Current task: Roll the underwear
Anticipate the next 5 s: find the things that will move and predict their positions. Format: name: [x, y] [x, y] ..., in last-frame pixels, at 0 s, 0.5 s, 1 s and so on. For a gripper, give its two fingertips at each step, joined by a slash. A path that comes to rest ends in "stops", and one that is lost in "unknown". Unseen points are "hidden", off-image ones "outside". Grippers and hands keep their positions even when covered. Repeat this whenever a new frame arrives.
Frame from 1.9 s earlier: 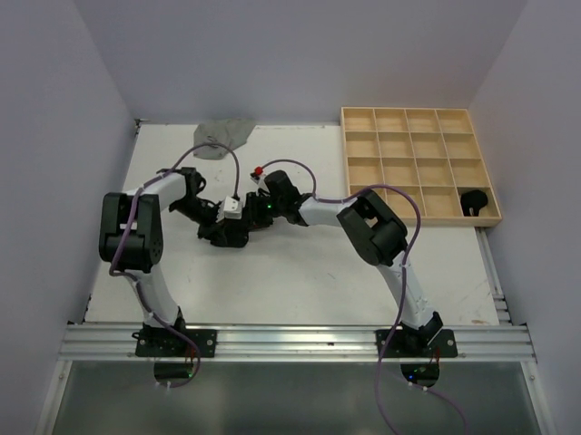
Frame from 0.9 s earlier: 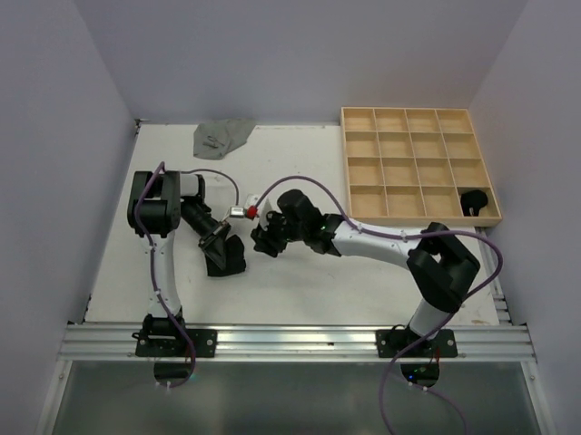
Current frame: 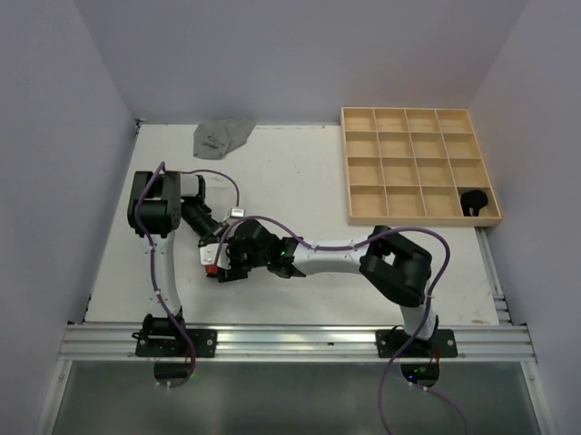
robot's left gripper: [224, 269]/[224, 269] [222, 269]/[222, 269] [222, 269]/[222, 269] [222, 269]/[222, 269] [222, 269]/[222, 270] [215, 266]/[215, 267] [191, 215]/[193, 226] [212, 250]/[211, 268] [220, 258]/[219, 263] [227, 254]/[225, 259] [233, 260]/[231, 262]
robot's right gripper: [223, 271]/[221, 251] [222, 275]/[220, 257] [242, 276]/[241, 257] [236, 275]/[236, 257] [228, 273]/[227, 258] [220, 271]/[220, 264] [227, 260]/[229, 256] [226, 259]/[228, 257] [230, 259]/[232, 258] [264, 238]/[276, 234] [254, 268]/[261, 246]

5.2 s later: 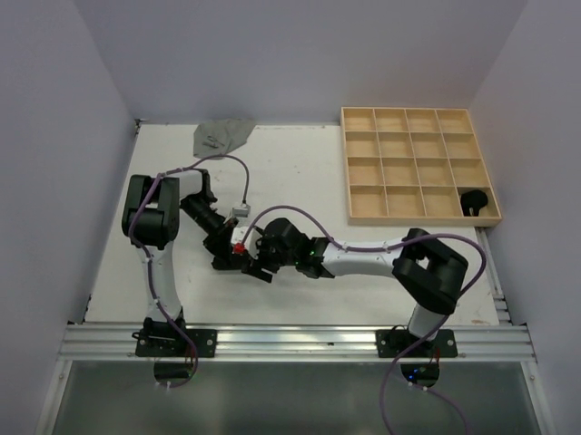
black underwear: [231, 257] [231, 257] [228, 256] [228, 259] [229, 261] [231, 264] [231, 264] [231, 264] [231, 268] [233, 273] [283, 246]
robot's left gripper: [233, 261]/[232, 264] [233, 261]/[232, 263] [230, 254]/[227, 264] [227, 262]/[226, 268] [231, 264]/[230, 265] [233, 265]/[232, 266] [232, 264]/[232, 266] [233, 265]/[233, 266] [231, 264]/[230, 267] [206, 205]/[208, 214] [191, 150]/[208, 175]
robot's right gripper: [249, 272]/[254, 248] [237, 267]/[239, 254] [234, 262]/[235, 258] [233, 266]/[234, 260] [244, 270]/[248, 248] [233, 285]/[232, 261] [233, 283]/[232, 259] [235, 273]/[234, 250] [232, 270]/[232, 262] [233, 276]/[233, 266] [284, 254]/[290, 247]

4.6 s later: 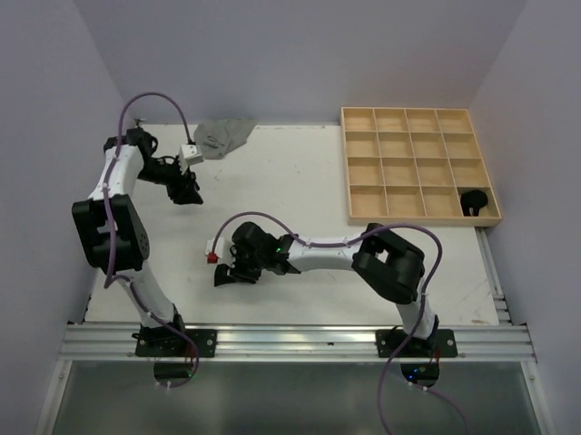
black underwear: [233, 274] [300, 236] [391, 190] [445, 200] [445, 195] [435, 201] stops
gray underwear: [221, 137] [221, 137] [221, 137] [221, 137] [221, 137] [221, 137] [221, 137] [221, 137] [221, 137] [222, 137] [223, 155]
robot's left gripper: [200, 190]/[203, 201] [196, 142]/[211, 165] [213, 129]/[230, 151] [217, 135]/[235, 152] [219, 154]/[237, 169] [213, 158]/[231, 172] [214, 162]/[232, 176] [215, 164]/[231, 178] [204, 150]/[224, 163] [201, 134]/[217, 139] [228, 164]/[229, 164]
robot's right gripper: [238, 278]/[240, 268] [298, 235]/[306, 229] [401, 192]/[412, 194] [456, 206]/[465, 211] [457, 194]/[466, 198] [435, 201]/[444, 204] [435, 202]/[444, 205] [430, 201]/[447, 208] [424, 178]/[453, 190] [379, 153]/[411, 157] [371, 173]/[399, 175]

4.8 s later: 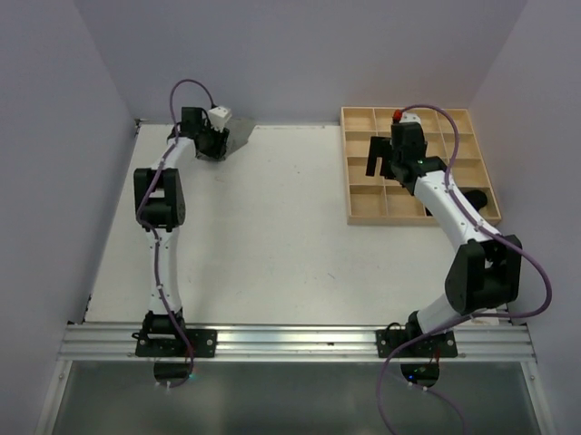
gray underwear: [222, 138] [223, 180] [225, 223] [225, 247] [228, 233] [234, 197] [250, 213] [259, 224] [261, 225] [261, 224] [258, 181]
robot's left gripper: [215, 148]/[225, 153] [225, 217]/[225, 218] [188, 214]/[192, 221] [191, 223]/[198, 227] [206, 222]/[208, 224] [204, 187]/[204, 187] [202, 205]/[207, 218] [199, 217]/[208, 231] [209, 227]/[217, 230] [222, 222]/[223, 223] [215, 181]/[215, 181]
robot's right gripper: [373, 168]/[404, 171] [361, 182]/[384, 184] [307, 201]/[317, 199] [260, 219]/[272, 215] [258, 223]/[260, 222] [269, 192]/[269, 192] [276, 181]/[290, 171] [293, 214]/[304, 207] [276, 177]/[290, 173] [282, 193]/[286, 192] [294, 160]/[294, 160]

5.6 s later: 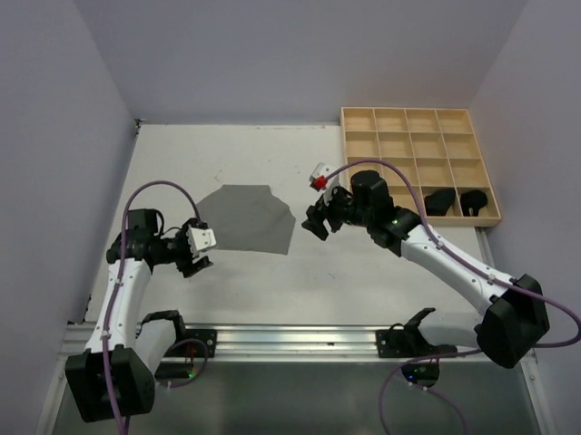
gray underwear: [244, 220] [244, 220] [244, 220] [244, 220] [245, 221] [248, 225] [248, 225] [248, 225] [246, 231] [243, 237] [244, 245]
robot's left gripper: [206, 240]/[213, 263] [191, 221]/[200, 230] [185, 233]/[196, 241] [183, 239]/[193, 244] [183, 242]/[193, 246] [187, 240]/[194, 243] [195, 248]/[201, 250] [203, 250]/[205, 250] [197, 235]/[197, 235] [192, 220]/[192, 220] [190, 224]/[190, 224]
robot's right gripper: [302, 224]/[315, 204] [290, 223]/[298, 219] [290, 242]/[302, 241] [279, 251]/[289, 251] [285, 251]/[287, 251] [292, 254]/[292, 254] [285, 253]/[285, 253] [284, 252]/[284, 252] [285, 239]/[285, 239] [287, 221]/[287, 221] [290, 235]/[290, 235]

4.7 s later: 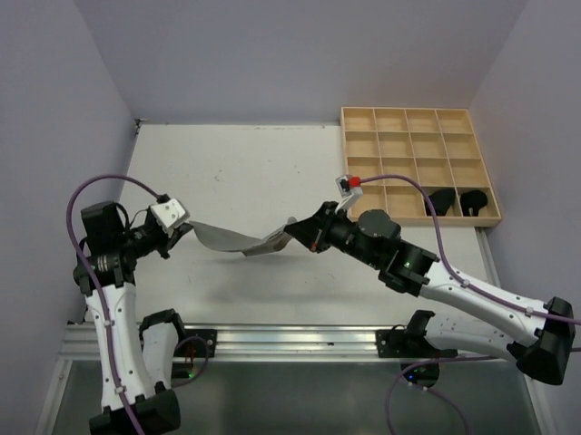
gray underwear: [242, 239] [245, 251] [234, 217] [233, 217] [235, 230] [236, 245] [238, 253] [240, 253] [245, 253] [242, 253] [235, 251]
robot's left gripper: [191, 225]/[191, 225] [191, 218]/[191, 218] [189, 181]/[196, 181] [180, 177]/[188, 179] [191, 210]/[199, 213] [196, 230]/[202, 235] [200, 236]/[206, 240] [201, 240]/[207, 244] [200, 241]/[206, 245] [199, 229]/[207, 234] [212, 225]/[216, 227]
robot's right gripper: [286, 226]/[286, 226] [291, 221]/[291, 221] [289, 180]/[305, 186] [265, 187]/[267, 188] [267, 229]/[267, 229] [252, 233]/[258, 232] [278, 245]/[285, 243] [285, 254]/[287, 253] [299, 259]/[305, 259] [294, 255]/[297, 255] [272, 267]/[275, 266]

